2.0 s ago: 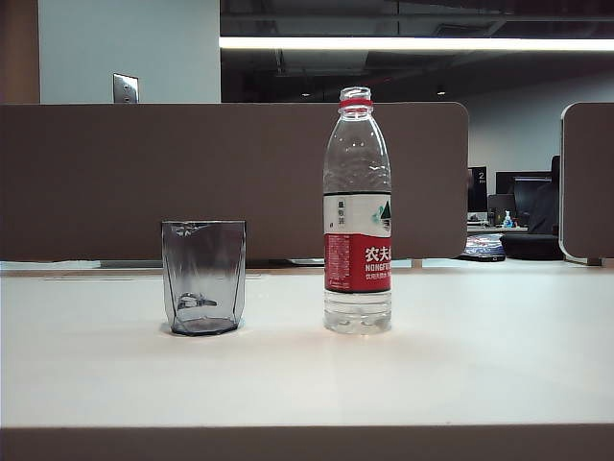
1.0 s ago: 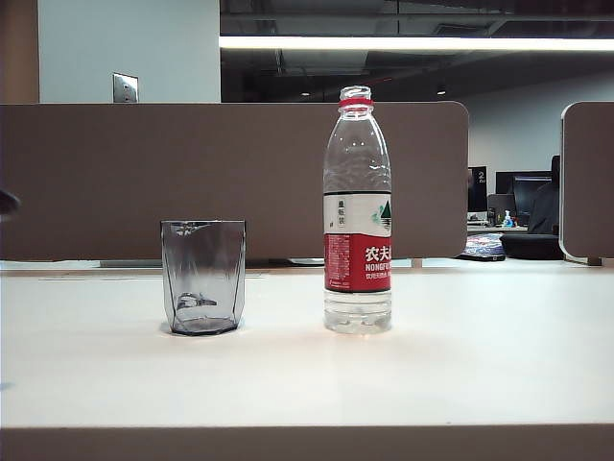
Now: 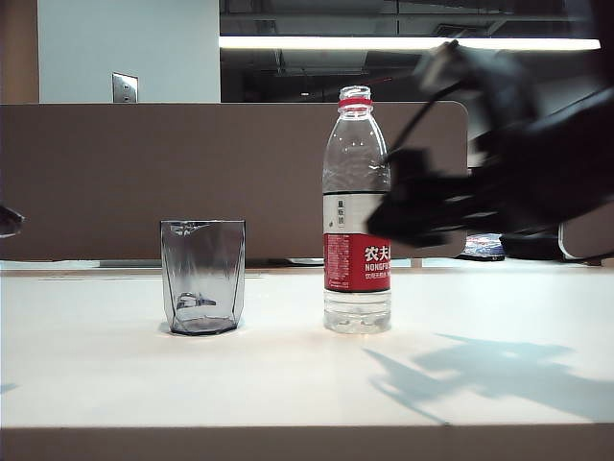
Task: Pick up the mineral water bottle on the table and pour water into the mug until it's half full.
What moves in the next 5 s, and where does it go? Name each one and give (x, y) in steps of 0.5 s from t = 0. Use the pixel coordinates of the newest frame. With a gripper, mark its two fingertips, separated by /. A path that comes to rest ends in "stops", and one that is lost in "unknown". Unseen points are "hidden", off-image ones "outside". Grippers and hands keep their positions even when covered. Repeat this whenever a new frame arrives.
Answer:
clear water bottle with red label: (358, 212) (358, 212) (358, 212) (358, 212) (359, 212) (357, 208) (336, 193) (331, 201) (316, 202) (311, 191) (313, 195)
robot's left gripper: (15, 221)/(15, 221) (15, 221)/(15, 221) (15, 221)/(15, 221) (15, 221)/(15, 221) (15, 221)/(15, 221) (15, 221)/(15, 221) (12, 207)/(12, 207) outside stops
robot's right gripper: (362, 228)/(433, 223) (331, 234)/(402, 234) (321, 240)/(389, 241) (317, 236)/(384, 238) (322, 236)/(379, 238) (335, 240)/(383, 228) (325, 232)/(359, 199) (334, 242)/(355, 200) (327, 243)/(336, 197) (324, 223)/(329, 179) (331, 229)/(329, 184)

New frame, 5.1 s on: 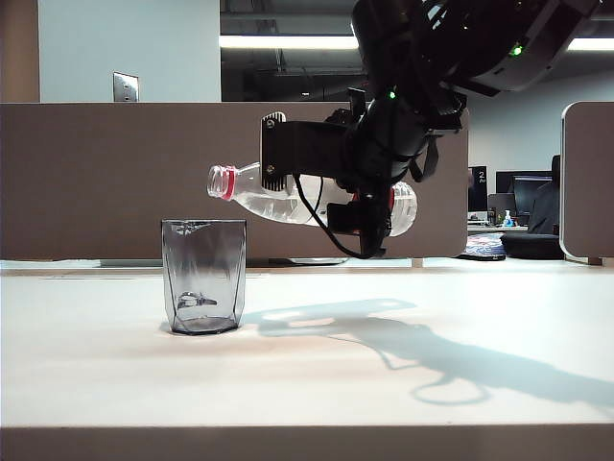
clear water bottle with red label: (314, 196) (315, 193) (314, 184) (314, 184) (314, 183) (316, 183) (317, 182) (317, 181) (317, 183) (322, 193) (332, 194)
robot's right gripper: (331, 229)/(329, 184) (336, 224)/(329, 179) (334, 214)/(326, 169) (335, 214)/(326, 169) (335, 212)/(325, 166) (338, 211)/(327, 166) (338, 211)/(328, 166) (338, 209)/(328, 164) (338, 208)/(328, 164) (336, 225)/(337, 181) (320, 232)/(350, 204)

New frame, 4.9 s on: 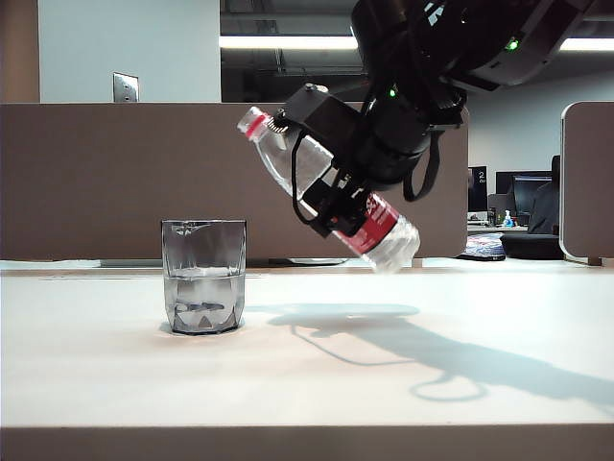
clear water bottle with red label: (329, 191) (346, 206) (362, 211) (368, 211) stops
robot's right gripper: (324, 226)/(351, 195) (317, 244)/(359, 233) (350, 232)/(393, 238) (335, 231)/(384, 239) (329, 238)/(392, 247) (348, 236)/(413, 245) (392, 172)/(461, 195) (438, 122)/(444, 126) (494, 24)/(495, 26) outside outside

